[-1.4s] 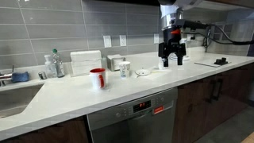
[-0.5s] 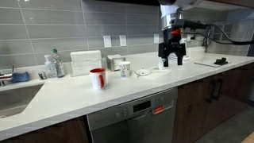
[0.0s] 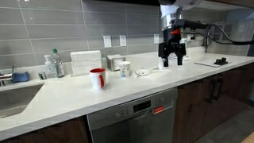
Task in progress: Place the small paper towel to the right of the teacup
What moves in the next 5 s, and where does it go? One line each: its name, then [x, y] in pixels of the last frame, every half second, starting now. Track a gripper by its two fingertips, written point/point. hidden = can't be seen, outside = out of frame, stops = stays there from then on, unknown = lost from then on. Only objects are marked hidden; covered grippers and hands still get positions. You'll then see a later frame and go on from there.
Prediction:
gripper: [180, 65]/[167, 67] [180, 65]/[167, 67] [180, 65]/[167, 67] [179, 65]/[166, 67] [166, 54]/[154, 55] [153, 50]/[142, 50] [147, 50]/[136, 49] [143, 56]/[133, 56] [140, 62]/[130, 61] [138, 66]/[127, 65] [137, 69]/[127, 67]

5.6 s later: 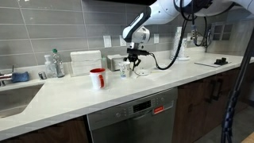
small white paper towel: [133, 74] [133, 74] [133, 74] [133, 74] [133, 74] [133, 74] [133, 74] [133, 73] [132, 70] [133, 66] [136, 62]
gripper: [133, 71]/[129, 70] [131, 69]/[131, 69] [131, 60]/[131, 60] [132, 61]/[130, 61] [135, 65]/[127, 65] [135, 68]/[127, 68] [132, 70]/[129, 70] [131, 71]/[130, 71] [130, 66]/[130, 66] [130, 63]/[129, 63] [132, 56]/[132, 56]

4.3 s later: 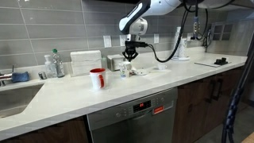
small white paper towel: [132, 67] [135, 63] [139, 60] [142, 56] [148, 57] [153, 57] [160, 59] [167, 61] [171, 63] [173, 66] [174, 67]
gripper: [130, 64]/[129, 64] [131, 58]/[130, 58] [137, 52]/[136, 52] [142, 51]/[142, 51] [142, 51]/[142, 51] [153, 51]/[152, 51] [163, 53]/[163, 53] [171, 55]/[171, 55] [176, 57]/[176, 57] [177, 59]/[177, 59] [177, 57]/[174, 56]

